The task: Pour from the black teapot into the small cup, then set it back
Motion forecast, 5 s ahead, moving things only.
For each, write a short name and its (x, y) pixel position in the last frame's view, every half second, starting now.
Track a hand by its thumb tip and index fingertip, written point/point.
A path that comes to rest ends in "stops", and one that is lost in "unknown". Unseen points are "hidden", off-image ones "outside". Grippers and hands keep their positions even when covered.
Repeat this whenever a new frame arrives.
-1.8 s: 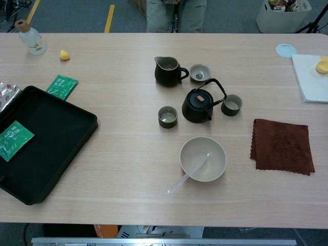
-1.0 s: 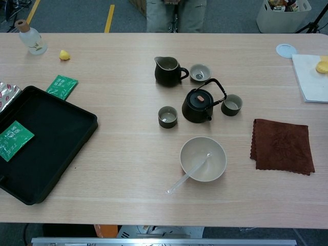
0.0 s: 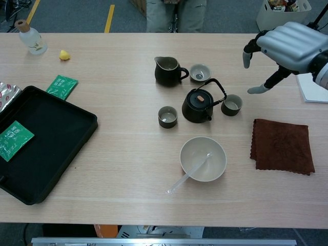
black teapot: (199, 104) (199, 104) (199, 104) (199, 104) (199, 104) (202, 108) (205, 112) (208, 115) (208, 115) (208, 115) (205, 113)
right robot hand: (249, 91)/(247, 67) (211, 85)/(222, 68) (198, 91)/(211, 74) (192, 93)/(206, 77) (196, 95)/(209, 79) (209, 106)/(220, 88) (220, 115)/(230, 95) (231, 116)/(233, 92) (245, 113)/(220, 87) (246, 120)/(212, 95) (233, 122)/(199, 98)

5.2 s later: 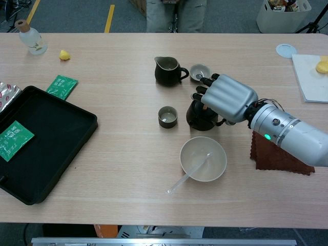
black teapot: (204, 113) (195, 106) (194, 105) (194, 105) (193, 105) (194, 105) (192, 107) (187, 105) stops
right robot hand: (227, 122)/(193, 98) (212, 109)/(183, 85) (201, 101)/(177, 78) (197, 96)/(180, 75) (192, 95)/(174, 74) (198, 99)/(182, 81) (190, 89)/(175, 71) (188, 91)/(175, 76) (186, 92)/(173, 77) (174, 104)/(162, 79) (171, 106)/(161, 84)

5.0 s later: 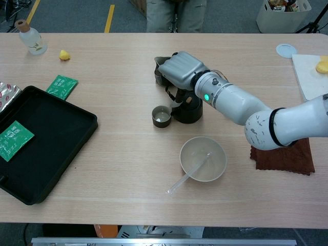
black teapot: (187, 105) (189, 107) (197, 112) (202, 116) (206, 118) (207, 120) (207, 120) (205, 117) (198, 112) (197, 104) (199, 96)
right robot hand: (171, 106)/(161, 84) (175, 109)/(165, 86) (183, 113)/(178, 95) (190, 114)/(185, 96) (198, 118)/(194, 102) (203, 122)/(202, 108) (204, 122)/(210, 108) (197, 118)/(209, 105) (180, 107)/(203, 102) (182, 91)/(202, 92) (189, 80)/(203, 84)

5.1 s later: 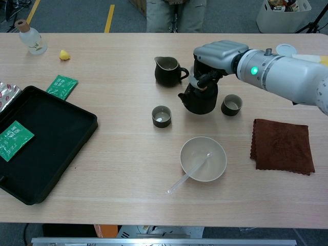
black teapot: (200, 94) (211, 89) (242, 82) (262, 81) (264, 79) (261, 78) (259, 77) (259, 77) (257, 80) (240, 85) (217, 92)
right robot hand: (191, 78)/(204, 83) (200, 73)/(214, 77) (232, 67)/(246, 71) (251, 68)/(265, 70) (250, 73)/(265, 71) (245, 76)/(260, 72) (242, 78)/(257, 73) (242, 79)/(257, 74) (242, 77)/(257, 74) (228, 76)/(243, 75) (207, 79)/(221, 80)

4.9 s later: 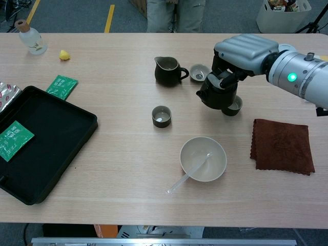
black teapot: (218, 90) (212, 100) (204, 109) (200, 111) (198, 112) (196, 111) stops
right robot hand: (209, 76)/(223, 77) (201, 91)/(215, 91) (196, 100)/(208, 98) (191, 104)/(202, 101) (189, 105)/(194, 100) (187, 102)/(179, 88) (196, 87)/(180, 54) (245, 84)/(234, 25) (304, 82)/(301, 10) outside outside

